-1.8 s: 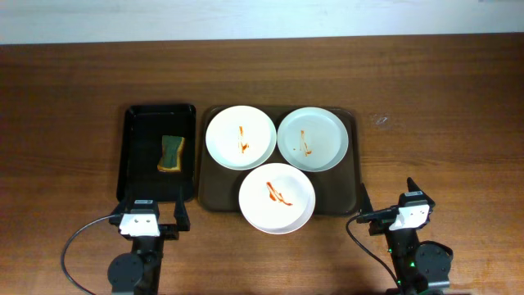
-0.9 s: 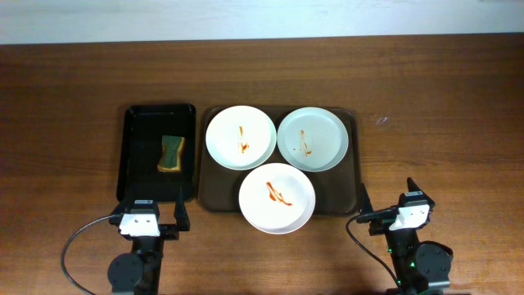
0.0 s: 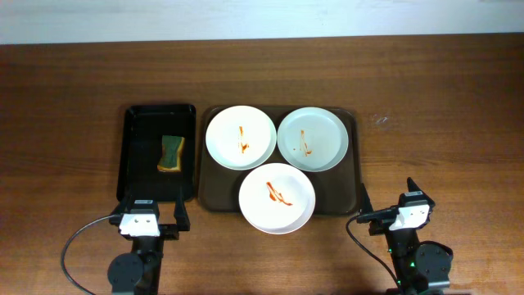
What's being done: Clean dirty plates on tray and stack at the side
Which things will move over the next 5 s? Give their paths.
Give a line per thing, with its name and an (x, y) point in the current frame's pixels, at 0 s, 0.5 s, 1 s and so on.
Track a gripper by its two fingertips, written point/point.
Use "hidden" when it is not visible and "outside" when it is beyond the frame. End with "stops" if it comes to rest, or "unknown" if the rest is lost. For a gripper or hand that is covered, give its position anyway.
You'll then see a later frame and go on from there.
green and yellow sponge: (171, 154) (171, 154) (171, 154) (171, 154) (171, 154) (171, 154) (171, 154) (171, 154) (171, 154) (173, 151) (176, 145)
robot's left gripper: (136, 187)/(181, 188) (136, 187)/(181, 188) (136, 187)/(181, 188) (136, 187)/(181, 188) (137, 186)/(182, 188) (135, 173)/(180, 173) (146, 173)/(188, 172) (158, 144)/(185, 143) (176, 153)/(176, 153) stops
robot's right gripper: (364, 185)/(406, 179) (364, 185)/(406, 179) (364, 185)/(406, 179) (364, 185)/(406, 179) (363, 185)/(406, 179) (362, 184)/(403, 181) (341, 172)/(376, 171) (322, 185)/(343, 184) (322, 185)/(342, 184) (322, 193)/(332, 193) (312, 193)/(314, 194)

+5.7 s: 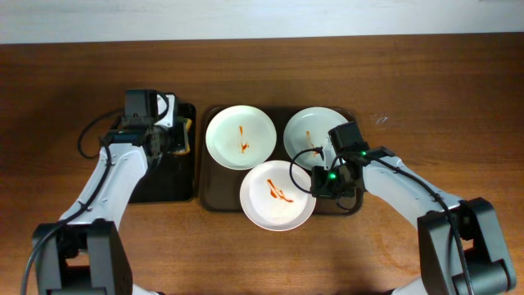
green and yellow sponge: (182, 136) (239, 143) (283, 182) (282, 184) (260, 173) (225, 152) (216, 150) (213, 150) stops
pale pink plate: (278, 195) (275, 192) (275, 192) (275, 192) (280, 185) (288, 173) (300, 182) (303, 169) (299, 146) (294, 140) (313, 142)
robot's left gripper: (181, 134)/(181, 134) (238, 143)/(238, 143) (287, 182)/(287, 182) (295, 190)/(295, 190) (255, 185)/(255, 185) (224, 148)/(224, 148) (216, 149)/(216, 149) (214, 149)/(214, 149) stops
robot's right gripper: (312, 190)/(312, 190) (309, 183)/(310, 183) (310, 185)/(310, 185) (310, 185)/(310, 185) (310, 187)/(310, 187) (319, 178)/(319, 178) (339, 173)/(339, 173) (346, 164)/(346, 164) (327, 140)/(327, 140) (314, 144)/(315, 144) (318, 130)/(318, 130)

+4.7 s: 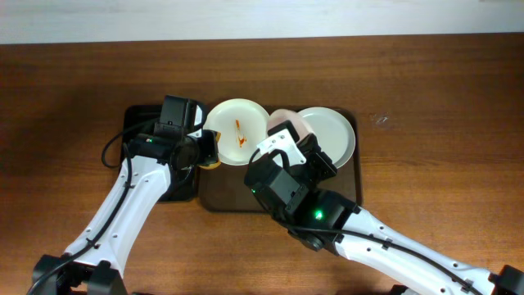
green and yellow sponge: (210, 150) (210, 151) (210, 151) (210, 151) (210, 147) (210, 143) (210, 143) (210, 143) (210, 143) (210, 143) (224, 151)
pale pink plate: (292, 140) (327, 142) (362, 145) (391, 147) (395, 148) stops
cream white plate: (238, 132) (240, 135) (241, 138) (242, 140) (242, 140) (242, 140) (242, 140) (244, 141) (245, 141) (246, 141) (244, 149)
robot's right gripper: (313, 136)/(313, 136) (329, 132)/(329, 132) (441, 138)/(441, 138) (391, 162)/(393, 164) (352, 133)/(364, 135) (274, 132)/(290, 129) (271, 142)/(281, 141) (268, 117)/(280, 115) (265, 136)/(274, 135) (268, 118)/(279, 116) (272, 151)/(273, 150)

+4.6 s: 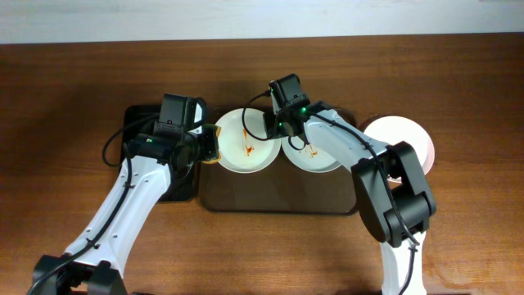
green and yellow sponge: (210, 143) (228, 152) (245, 161) (247, 162) (219, 149) (219, 152) (223, 156) (209, 152) (189, 150) stops
cream white plate: (246, 141) (244, 151) (241, 160) (240, 163) (239, 164) (240, 166) (241, 165) (248, 167) (277, 174) (292, 158) (298, 141)
robot's left gripper: (210, 143)/(210, 143) (210, 143)/(210, 143) (247, 165)/(247, 165) (256, 169)/(256, 169) (220, 163)/(220, 163) (202, 146)/(202, 146) (220, 161)/(220, 161) (213, 149)/(213, 149) (188, 147)/(188, 147) stops
robot's right gripper: (268, 125)/(279, 123) (272, 155)/(272, 155) (271, 156)/(272, 156) (271, 156)/(272, 156) (272, 158)/(272, 158) (272, 158)/(272, 158) (272, 158)/(272, 158) (277, 157)/(277, 157) (308, 156)/(309, 156) (332, 156)/(332, 156) (310, 122)/(310, 122)

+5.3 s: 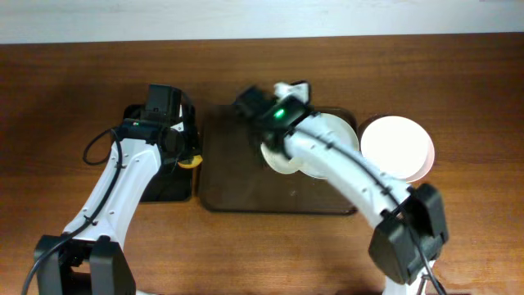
green and yellow sponge: (190, 151) (217, 146) (243, 165) (243, 169) (209, 160) (179, 163) (175, 162) (175, 162) (175, 162) (175, 162) (185, 161)
cream white plate: (287, 139) (255, 156) (251, 170) (250, 169) (263, 159) (291, 136) (323, 126) (389, 130) (398, 148) stops
pale blue-grey plate: (323, 147) (323, 147) (323, 147) (323, 147) (323, 147) (323, 147) (323, 147) (323, 147) (323, 147) (323, 147) (313, 151)
robot's left gripper: (190, 148)/(190, 148) (217, 143)/(217, 143) (240, 170)/(240, 170) (249, 174)/(249, 174) (208, 153)/(208, 153) (177, 163)/(177, 163) stops
robot's right gripper: (315, 128)/(315, 128) (286, 148)/(286, 148) (284, 162)/(284, 162) (284, 163)/(284, 163) (284, 164)/(284, 164) (326, 125)/(327, 125) (354, 120)/(354, 120) (426, 143)/(426, 143) (416, 142)/(430, 150) (346, 159)/(356, 163) (346, 172)/(347, 172)

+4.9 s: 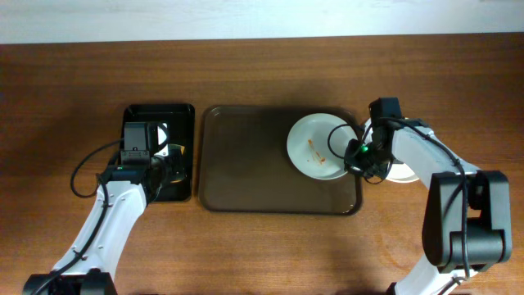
green and yellow sponge: (175, 162) (225, 157) (277, 170) (289, 178) (252, 163) (277, 173) (254, 163) (210, 158) (184, 157) stops
pale blue-grey plate: (323, 147) (273, 166) (275, 166) (275, 166) (275, 166) (275, 166) (275, 166) (276, 165) (303, 154) (313, 143) (327, 120)
robot's left gripper: (174, 163)/(174, 163) (220, 157)/(220, 157) (283, 174)/(283, 174) (290, 178)/(290, 178) (250, 165)/(250, 165) (276, 173)/(276, 173) (254, 165)/(254, 165) (218, 153)/(218, 153) (182, 155)/(182, 155) stops
robot's right gripper: (346, 168)/(350, 170) (307, 171)/(307, 171) (307, 172)/(307, 172) (307, 172)/(307, 172) (307, 173)/(307, 173) (307, 173)/(307, 173) (307, 174)/(307, 174) (308, 172)/(308, 172) (329, 160)/(329, 160) (354, 131)/(354, 131) (357, 122)/(357, 122)

